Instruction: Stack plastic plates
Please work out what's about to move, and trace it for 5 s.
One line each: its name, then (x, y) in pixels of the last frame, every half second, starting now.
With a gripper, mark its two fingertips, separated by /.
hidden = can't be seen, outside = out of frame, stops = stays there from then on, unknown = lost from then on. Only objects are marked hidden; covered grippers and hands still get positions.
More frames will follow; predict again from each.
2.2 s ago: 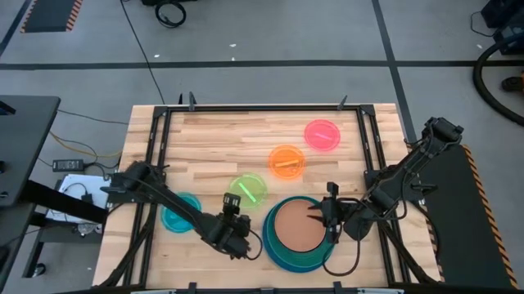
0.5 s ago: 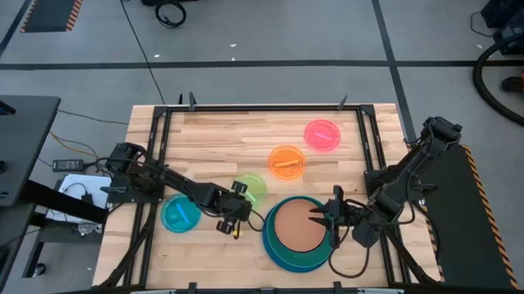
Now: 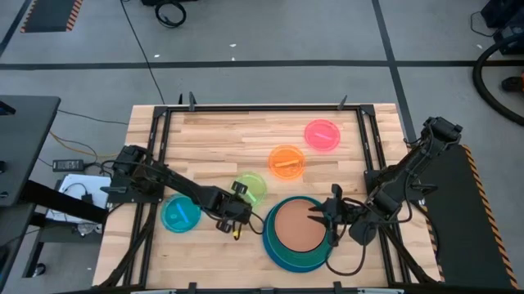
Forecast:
translucent green plate: (247, 190) (257, 194) (265, 190) (279, 195) (288, 211) (295, 221) (300, 228) stops
robot's left gripper: (242, 204)/(241, 207) (247, 207)/(247, 207) (256, 205)/(256, 205) (267, 208)/(267, 208) (274, 222)/(274, 222) (279, 236)/(279, 236) (284, 232)/(283, 233) (287, 226)/(281, 231) (279, 223)/(275, 230) (263, 206)/(261, 213) (256, 191)/(255, 199)
robot's right gripper: (308, 216)/(309, 210) (307, 216)/(308, 209) (307, 206)/(308, 199) (310, 204)/(311, 197) (309, 204)/(310, 197) (308, 204)/(309, 198) (308, 208)/(309, 201) (308, 209)/(309, 202) (299, 196)/(300, 191) (295, 167)/(296, 163) (302, 145)/(305, 142)

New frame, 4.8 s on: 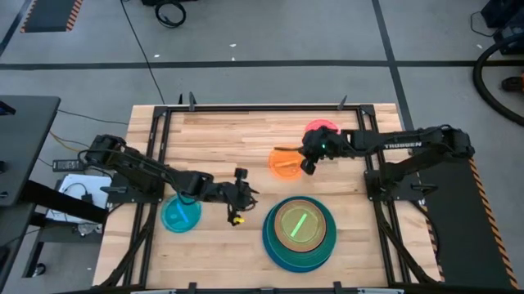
translucent pink plate: (322, 136) (322, 136) (322, 136) (322, 136) (322, 136) (322, 136) (323, 136) (322, 137) (315, 143) (306, 152) (298, 177)
robot's left gripper: (259, 194)/(258, 202) (251, 190)/(251, 198) (251, 190)/(250, 198) (239, 183)/(240, 191) (237, 175)/(238, 182) (237, 174)/(238, 182) (237, 174)/(238, 182) (237, 175)/(238, 182) (239, 183)/(240, 191) (239, 187)/(240, 195) (242, 179)/(243, 187)
robot's right gripper: (299, 151)/(301, 148) (304, 151)/(307, 146) (309, 154)/(311, 149) (317, 152)/(319, 146) (317, 155)/(319, 149) (319, 156)/(320, 150) (320, 156)/(321, 150) (320, 155)/(320, 155) (314, 158)/(314, 158) (307, 168)/(307, 168) (305, 194)/(305, 194)

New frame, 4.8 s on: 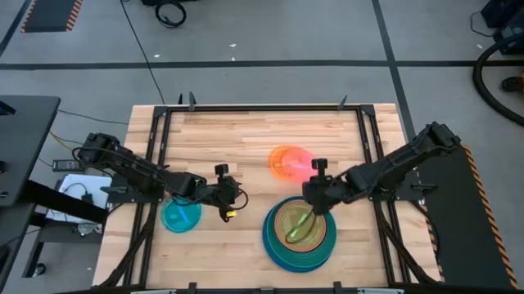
translucent pink plate: (300, 166) (296, 194) (297, 216) (301, 221) stops
robot's left gripper: (242, 184)/(243, 192) (242, 176)/(243, 184) (242, 178)/(244, 186) (246, 188)/(248, 195) (247, 190)/(248, 198) (246, 193)/(249, 201) (244, 201)/(246, 209) (242, 206)/(244, 214) stops
robot's right gripper: (304, 184)/(304, 184) (305, 211)/(305, 211) (309, 232)/(309, 232) (312, 240)/(312, 240) (316, 243)/(314, 237) (304, 216)/(302, 209) (295, 192)/(294, 186) (291, 186)/(289, 178) (293, 179)/(291, 170) (299, 177)/(297, 169) (300, 172)/(299, 168)

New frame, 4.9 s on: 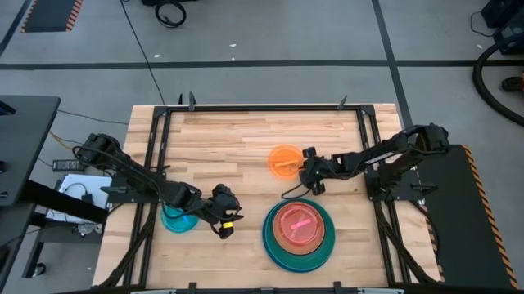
translucent orange plate: (287, 163) (292, 156) (294, 154) (291, 168) (291, 187) (294, 201) (298, 215) (300, 223) stops
robot's left gripper: (242, 209)/(244, 217) (244, 210)/(245, 218) (248, 210)/(248, 220) (249, 209)/(247, 218) (252, 196)/(251, 205) (254, 195)/(254, 204) (254, 195)/(253, 204) (251, 197)/(251, 206) (243, 198)/(245, 207) (235, 202)/(238, 212) (226, 207)/(230, 216)
robot's right gripper: (300, 173)/(299, 167) (301, 170)/(301, 169) (301, 170)/(301, 169) (298, 181)/(298, 181) (300, 208)/(300, 208) (305, 219)/(305, 219) (310, 232)/(310, 232) (319, 239)/(319, 238) (318, 246)/(313, 238) (312, 231)/(309, 222) (308, 208)/(307, 200)

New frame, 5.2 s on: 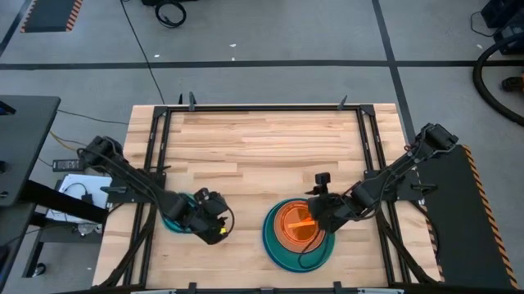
translucent blue plate: (181, 212) (181, 212) (181, 212) (181, 212) (181, 212) (181, 212) (179, 210) (190, 196) (220, 184) (248, 187) (273, 197)
robot's left gripper: (224, 210)/(228, 218) (219, 211)/(224, 219) (208, 212)/(214, 219) (197, 222)/(204, 228) (187, 228)/(192, 233) (181, 229)/(186, 235) (183, 228)/(183, 229) (189, 216)/(190, 216) (210, 199)/(210, 199) (231, 196)/(231, 196) (255, 204)/(255, 204)
robot's right gripper: (306, 202)/(305, 194) (304, 191)/(304, 183) (300, 193)/(300, 185) (297, 190)/(298, 181) (287, 189)/(287, 181) (284, 192)/(283, 183) (286, 201)/(285, 192) (294, 206)/(294, 197) (299, 213)/(300, 204) (305, 219)/(306, 210) (318, 203)/(320, 194)

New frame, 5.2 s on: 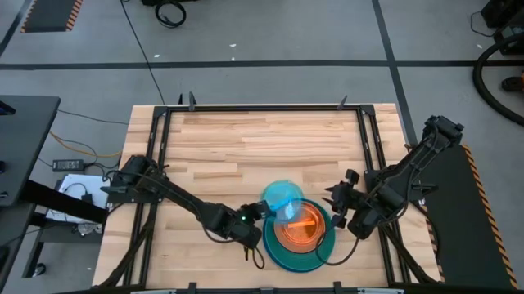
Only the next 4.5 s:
translucent blue plate: (282, 202) (296, 232) (302, 228) (304, 229) (305, 229) (305, 229) (305, 229) (303, 228) (300, 224) (299, 223)
robot's left gripper: (263, 206)/(263, 206) (277, 226)/(277, 226) (282, 226)/(282, 226) (288, 223)/(285, 224) (290, 221)/(283, 224) (285, 216)/(280, 224) (275, 220)/(271, 230) (270, 223)/(266, 233) stops
robot's right gripper: (323, 198)/(325, 190) (328, 195)/(331, 187) (326, 191)/(329, 184) (325, 193)/(328, 186) (325, 196)/(328, 190) (319, 237)/(318, 229) (323, 251)/(319, 244) (320, 248)/(316, 241) (318, 242)/(315, 236) (321, 242)/(318, 237)

